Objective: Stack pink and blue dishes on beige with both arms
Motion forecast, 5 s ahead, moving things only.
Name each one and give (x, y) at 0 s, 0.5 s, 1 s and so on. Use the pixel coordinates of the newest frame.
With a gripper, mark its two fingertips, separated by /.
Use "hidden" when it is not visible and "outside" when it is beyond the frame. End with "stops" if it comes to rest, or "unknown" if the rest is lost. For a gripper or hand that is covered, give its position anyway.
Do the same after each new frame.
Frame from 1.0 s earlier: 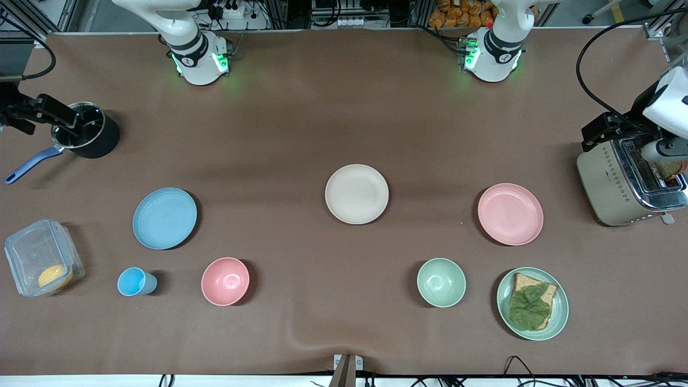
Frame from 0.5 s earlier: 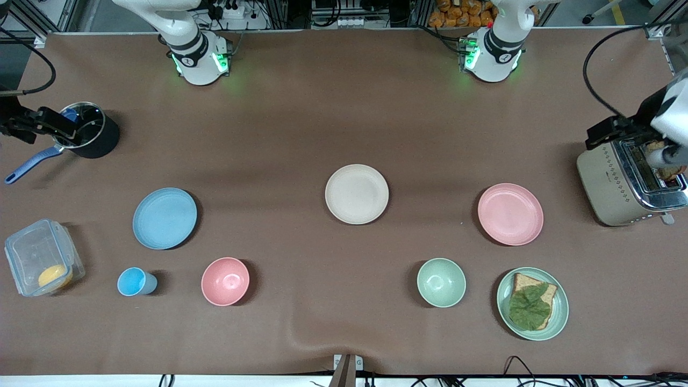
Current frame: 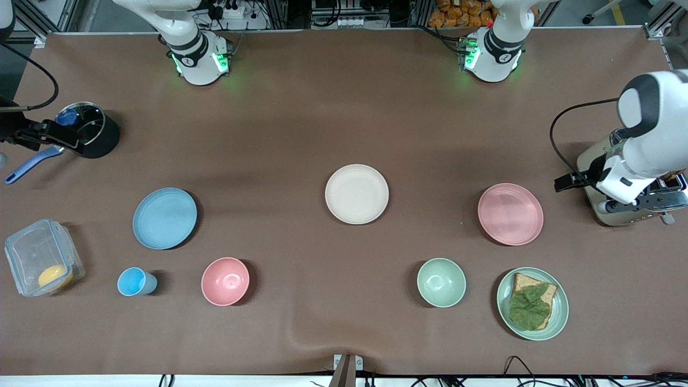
pink plate: (511, 214) (511, 214) (511, 214) (513, 214) (511, 216) (478, 201) (422, 198) (364, 201) (358, 201) (355, 197) (356, 195)
blue plate: (165, 218) (165, 218) (165, 218) (165, 218) (165, 218) (165, 218) (165, 221) (165, 225) (166, 226) (173, 218) (190, 214)
robot's left gripper: (558, 189)/(590, 184) (543, 203)/(569, 197) (534, 209)/(558, 203) (539, 208)/(545, 207) (544, 212)/(545, 212) (521, 196)/(522, 196) (427, 192)/(428, 192) (392, 198)/(393, 198) (390, 200)/(391, 200) (385, 195)/(386, 195) (381, 195)/(393, 195)
robot's right gripper: (41, 147)/(81, 150) (41, 150)/(80, 154) (64, 179)/(98, 184) (91, 201)/(119, 207) (117, 212)/(142, 219) (132, 213)/(153, 220) (140, 217)/(145, 219) (139, 219)/(141, 219) (133, 218)/(135, 218) (143, 208)/(144, 209) (163, 202)/(164, 203)

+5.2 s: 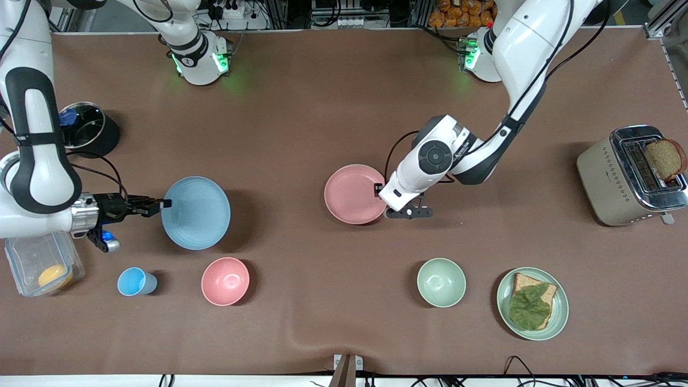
blue plate: (196, 213) (240, 210) (295, 201) (332, 190) (352, 188) (353, 193) stops
robot's left gripper: (382, 196)/(399, 196) (457, 205)/(491, 197) (538, 180)/(579, 170) (574, 166)/(620, 160) (580, 150)/(625, 146) (573, 150)/(618, 146) (573, 150)/(618, 146) (573, 150)/(618, 146) (574, 150)/(619, 147) (576, 148)/(622, 146) (574, 143)/(618, 141)
robot's right gripper: (170, 202)/(171, 202) (212, 199)/(213, 199) (263, 189)/(264, 190) (304, 179)/(305, 180) (327, 171)/(329, 172) (325, 180)/(327, 180) (323, 182)/(327, 184) (295, 186)/(315, 197) (199, 202)/(224, 211) (110, 191)/(142, 191) (46, 154)/(89, 152)

